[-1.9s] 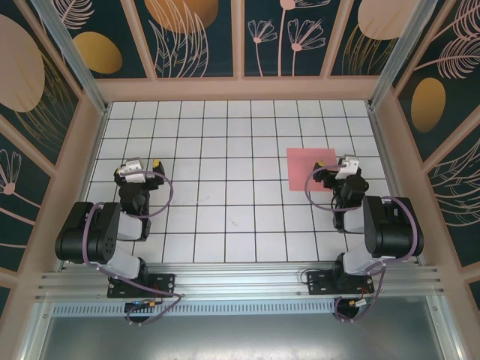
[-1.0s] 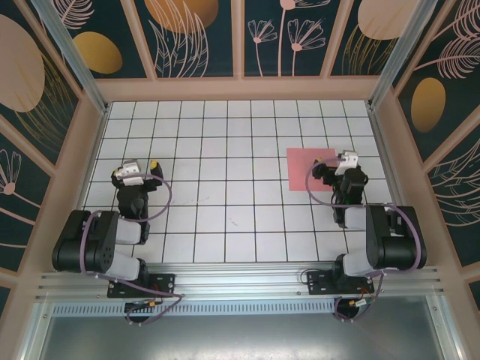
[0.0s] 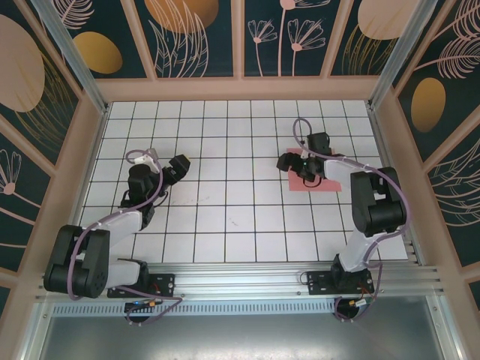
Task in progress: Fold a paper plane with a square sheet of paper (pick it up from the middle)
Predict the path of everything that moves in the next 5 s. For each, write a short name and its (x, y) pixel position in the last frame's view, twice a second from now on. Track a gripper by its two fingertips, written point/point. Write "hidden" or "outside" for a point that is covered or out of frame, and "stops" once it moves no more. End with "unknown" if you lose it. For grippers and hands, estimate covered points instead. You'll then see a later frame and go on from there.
pink square paper sheet: (313, 169) (282, 181) (278, 184) (274, 186) stops
robot's left gripper: (172, 168)/(186, 158) (177, 165)/(191, 155) (203, 173)/(218, 165) (206, 174)/(221, 166) (207, 170)/(222, 162) (204, 171)/(219, 163) (204, 172)/(220, 164) stops
robot's right gripper: (280, 165)/(297, 172) (252, 190)/(269, 191) (268, 171)/(289, 169) (265, 191)/(285, 190) (249, 206)/(269, 205) (259, 191)/(280, 184) (260, 195)/(281, 185) (262, 193)/(280, 186) (262, 192)/(277, 187) (261, 183)/(270, 181) (259, 187)/(277, 181)

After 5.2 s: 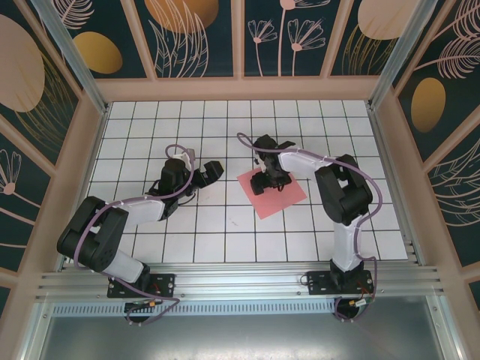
pink square paper sheet: (272, 187) (269, 187) (261, 187) (254, 187) (261, 192) stops
robot's left gripper: (206, 174)/(222, 166) (206, 174)/(222, 166) (206, 174)/(222, 166) (208, 173)/(223, 165) (224, 181)/(235, 176) (229, 183)/(238, 179) stops
robot's right gripper: (259, 191)/(278, 184) (263, 190)/(275, 185) (251, 178)/(259, 177) (255, 185)/(263, 187) (263, 186)/(275, 190) (264, 193)/(275, 196) (263, 190)/(274, 193) stops

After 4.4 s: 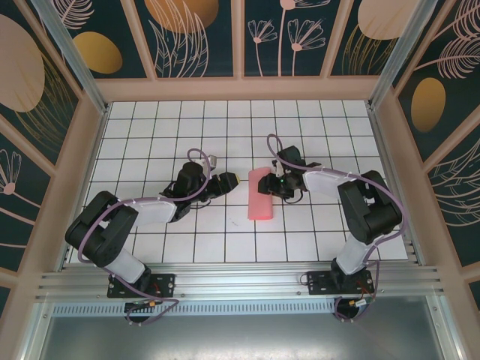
robot's left gripper: (231, 183)/(239, 180) (231, 183)/(239, 180) (232, 184)/(239, 180) (233, 184)/(240, 180) (233, 184)/(240, 180) (239, 184)/(245, 181) (245, 186)/(247, 185) (250, 193)/(250, 193) stops

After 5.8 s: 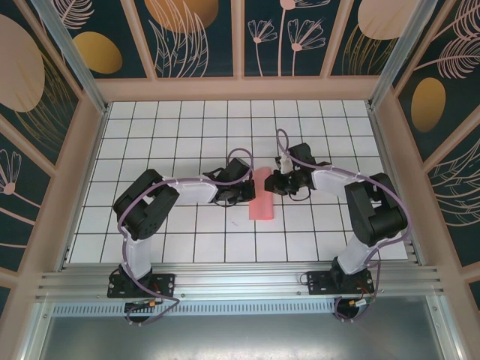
robot's right gripper: (264, 188)/(266, 189) (268, 196)/(271, 197) (268, 193)/(271, 194) (270, 206)/(272, 207) (266, 208)/(270, 209) (267, 210)/(270, 212) (269, 217)/(272, 218) (268, 194)/(272, 196) (268, 189)/(272, 191) (271, 188)/(274, 190) (269, 176)/(273, 177)

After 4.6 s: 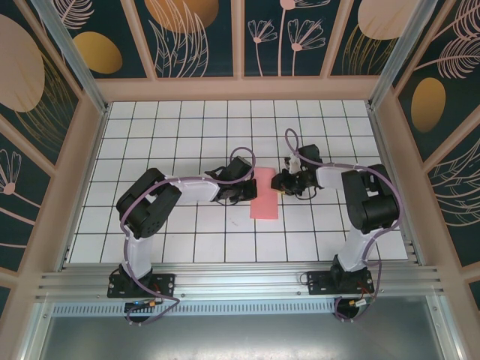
robot's right gripper: (271, 187)/(274, 189) (270, 179)/(273, 181) (270, 172)/(273, 173) (270, 172)/(273, 173) (270, 167)/(273, 169) (270, 171)/(274, 172) (270, 168)/(273, 169) (272, 183)/(275, 184) (270, 197)/(273, 198) (268, 194)/(272, 196) (268, 207)/(273, 209)

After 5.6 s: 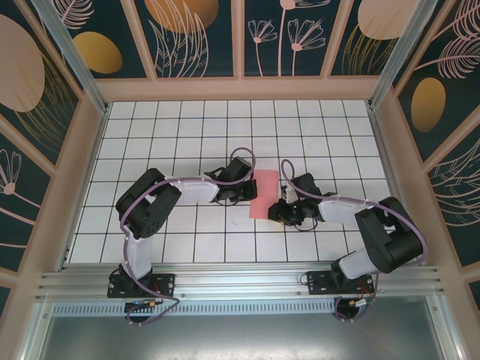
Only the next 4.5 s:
robot's left gripper: (254, 194)/(254, 194) (254, 194)/(254, 194) (254, 194)/(254, 194) (254, 194)/(254, 194) (254, 194)/(254, 194) (253, 195)/(254, 194) (253, 195)/(254, 194) (251, 196)/(254, 196) (242, 192)/(250, 190) (243, 201)/(252, 198)
robot's right gripper: (268, 217)/(272, 219) (268, 194)/(272, 196) (268, 181)/(272, 182) (269, 182)/(273, 184) (268, 171)/(272, 172) (269, 170)/(272, 171) (269, 171)/(273, 172) (276, 166)/(281, 168) (270, 196)/(274, 197) (272, 202)/(276, 203)

